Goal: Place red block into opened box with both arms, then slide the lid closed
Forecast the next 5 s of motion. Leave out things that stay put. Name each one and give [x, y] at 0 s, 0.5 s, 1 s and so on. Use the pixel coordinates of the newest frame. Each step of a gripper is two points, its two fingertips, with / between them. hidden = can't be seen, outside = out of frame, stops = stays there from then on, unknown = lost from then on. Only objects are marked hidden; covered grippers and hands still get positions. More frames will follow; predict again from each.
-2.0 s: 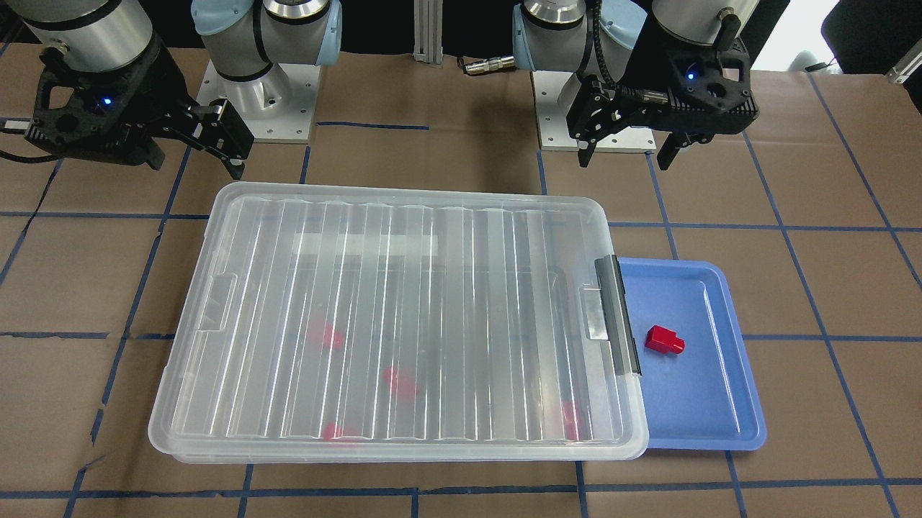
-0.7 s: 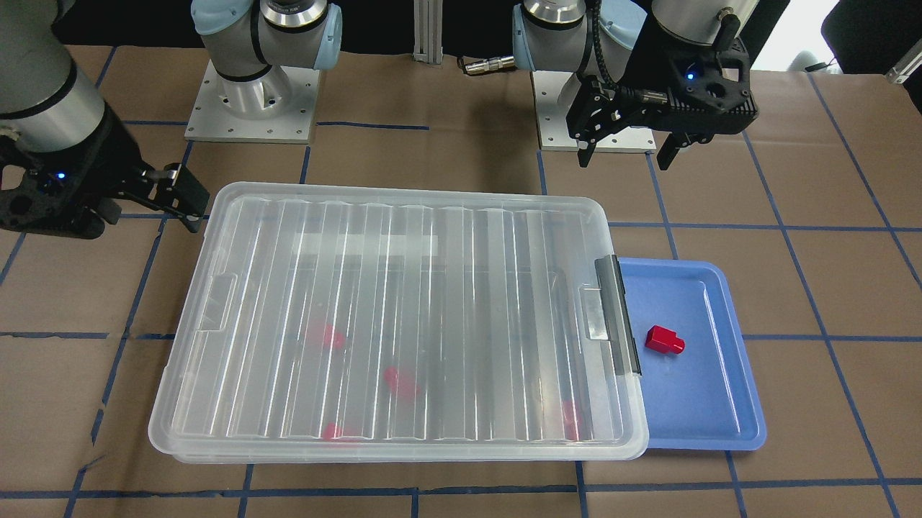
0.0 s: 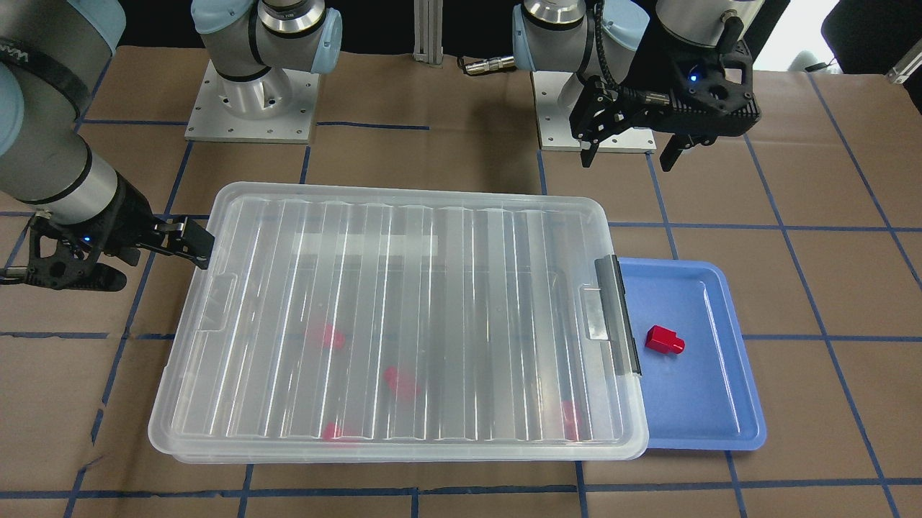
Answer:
clear plastic lid: [403, 317] [403, 317] [377, 316] [335, 315] [294, 314] [264, 313] [242, 313] [233, 312] stops
red block: [664, 340] [664, 340] [664, 340] [664, 340] [664, 340] [664, 340] [664, 340] [664, 340] [664, 340] [667, 334] [680, 311]
robot's left gripper: [659, 167]/[587, 163] [656, 178]/[584, 162] [669, 209]/[609, 169] [689, 229]/[653, 172] [720, 253]/[704, 194] [701, 286]/[691, 232] [680, 329]/[674, 278] [671, 365]/[665, 316] [660, 363]/[656, 317] [662, 349]/[660, 331] [681, 325]/[677, 305]
robot's right gripper: [204, 262]/[139, 258] [215, 267]/[153, 265] [210, 271]/[149, 268] [175, 272]/[111, 267] [107, 268]/[41, 262] [55, 262]/outside [31, 255]/outside [69, 254]/[1, 242] [171, 243]/[106, 228] [215, 224]/[150, 207] [222, 222]/[157, 206]

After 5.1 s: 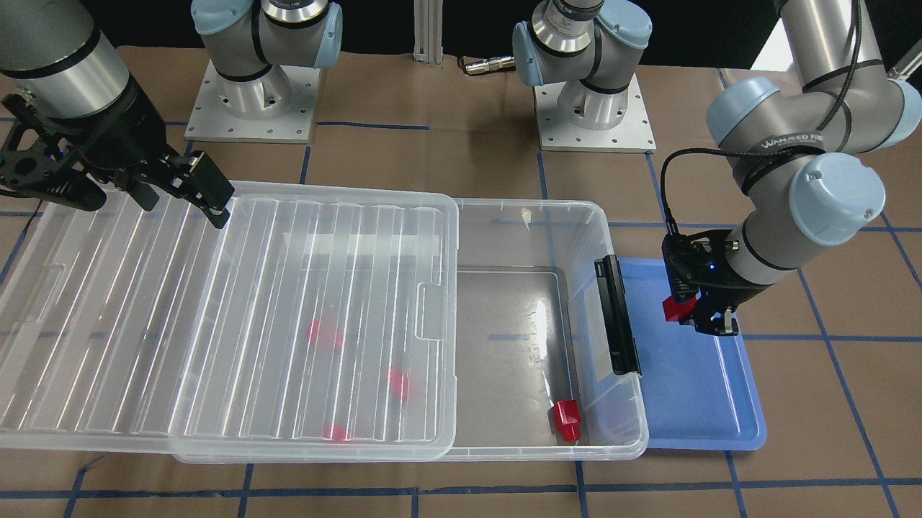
clear plastic lid: [233, 312] [233, 312] [233, 312] [233, 312] [233, 312] [233, 312] [233, 312] [233, 312] [233, 312] [233, 312] [262, 314]
red block: [681, 308] [602, 306] [544, 310] [531, 324] [519, 339] stops
robot's left gripper: [681, 322]/[676, 302] [622, 307]/[615, 286] [538, 327]/[531, 307] [525, 336]/[520, 317] [521, 348]/[516, 329] [527, 358]/[515, 318] [541, 331]/[524, 275] [557, 288]/[532, 231] [586, 252]/[535, 207] [612, 203]/[540, 186] [644, 159]/[572, 160]
robot's right gripper: [222, 222]/[157, 206] [222, 222]/[157, 206] [222, 223]/[157, 206] [222, 223]/[157, 207] [221, 224]/[156, 208] [218, 226]/[153, 209] [174, 228]/[105, 214] [19, 247]/outside outside [14, 262]/outside [53, 271]/outside

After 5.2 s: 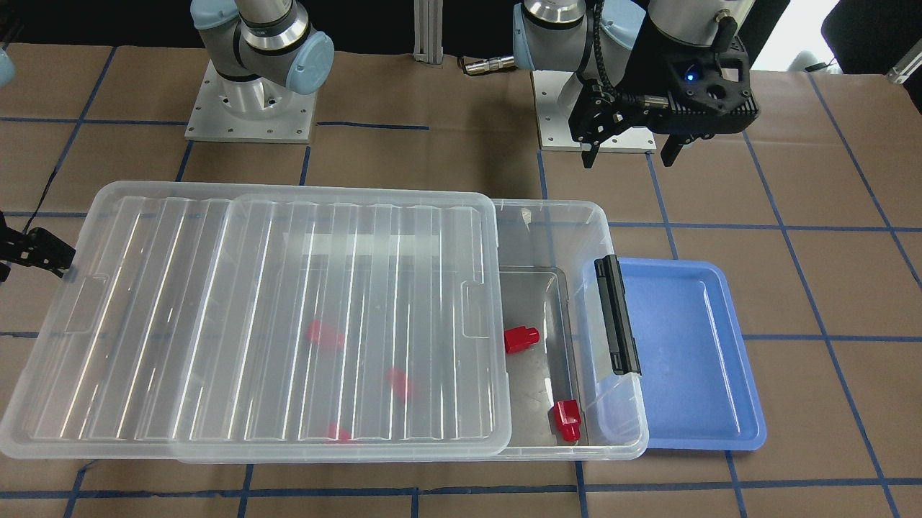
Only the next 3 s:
clear plastic lid: [277, 315] [330, 317] [369, 319] [401, 319] stops
robot's left gripper: [660, 162]/[588, 163] [665, 168]/[593, 168] [657, 178]/[586, 175] stops
robot's right gripper: [71, 276]/[9, 275] [120, 286]/[57, 285] [167, 288]/[104, 286] [175, 290]/[109, 288] [165, 263]/[93, 258] [228, 214]/[156, 201] [235, 201]/[163, 188]

